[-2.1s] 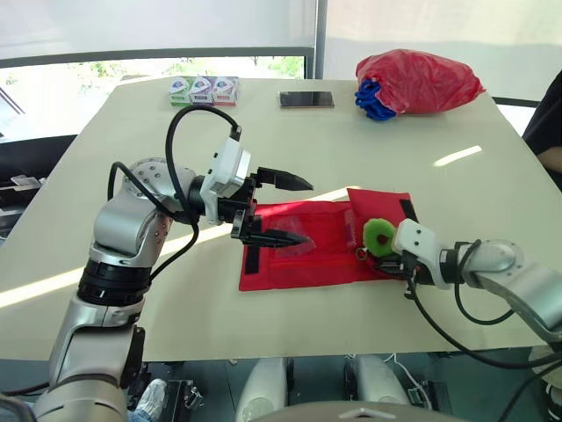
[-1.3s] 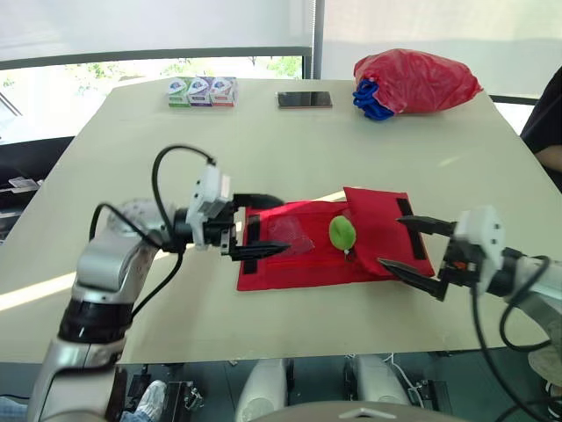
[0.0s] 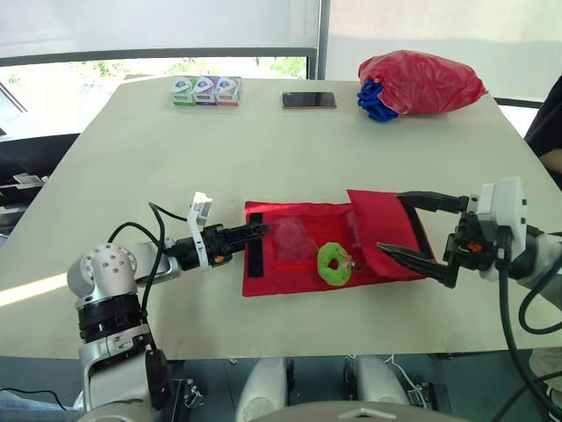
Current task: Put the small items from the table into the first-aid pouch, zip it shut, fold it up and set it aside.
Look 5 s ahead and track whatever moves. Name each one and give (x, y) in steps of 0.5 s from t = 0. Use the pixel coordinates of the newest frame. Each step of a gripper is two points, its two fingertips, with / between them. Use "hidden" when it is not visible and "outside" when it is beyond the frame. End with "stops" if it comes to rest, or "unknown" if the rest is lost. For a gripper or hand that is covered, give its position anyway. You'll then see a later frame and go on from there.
red first-aid pouch: (338, 244) (323, 233) (297, 206) (312, 201) (324, 201) (335, 202) (344, 207) (351, 213) (356, 215) stops
green plush ring keychain: (335, 264) (322, 256) (290, 230) (294, 230) (305, 231) (317, 231) (324, 235) (327, 238) stops
left gripper: (270, 228)/(265, 232) (253, 214)/(250, 217) (245, 172)/(242, 176) (285, 166)/(283, 170) (320, 165)/(318, 168) (354, 164)/(352, 167) (372, 178)/(371, 181) (382, 192)/(380, 196) (396, 193)/(394, 197) (398, 202)/(396, 205) (396, 212)/(394, 215)
right gripper: (396, 196)/(377, 244) (390, 198)/(372, 246) (388, 196)/(370, 239) (376, 187)/(362, 205) (366, 199)/(356, 210) (357, 218)/(350, 225) (400, 222)/(389, 231) (451, 218)/(431, 235) (463, 216)/(432, 244) (465, 216)/(432, 247) (464, 218)/(432, 248)

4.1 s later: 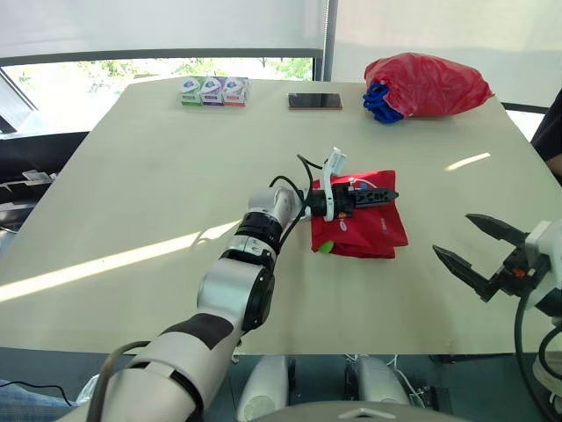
red first-aid pouch: (357, 215) (357, 216) (356, 216) (356, 216) (353, 216) (350, 215) (349, 215) (346, 214) (344, 212) (341, 211) (381, 198)
green plush ring keychain: (330, 236) (330, 238) (329, 239) (328, 239) (327, 239) (324, 238) (324, 238) (321, 237) (319, 237) (317, 236) (352, 212)
left gripper: (399, 193)/(397, 197) (397, 204)/(395, 207) (396, 214)/(394, 217) (395, 223)/(392, 226) (386, 204)/(384, 209) (341, 172)/(341, 191) (279, 172)/(278, 215) (281, 162)/(284, 207) (280, 163)/(283, 207) (280, 163)/(282, 207) (285, 154)/(287, 200)
right gripper: (465, 215)/(432, 245) (465, 217)/(432, 247) (464, 218)/(432, 249) (464, 218)/(432, 249) (462, 215)/(430, 245) (439, 202)/(417, 222) (396, 182)/(393, 185) (373, 191)/(370, 194) (369, 198)/(368, 202) (366, 206)/(366, 210) (400, 201)/(399, 205)

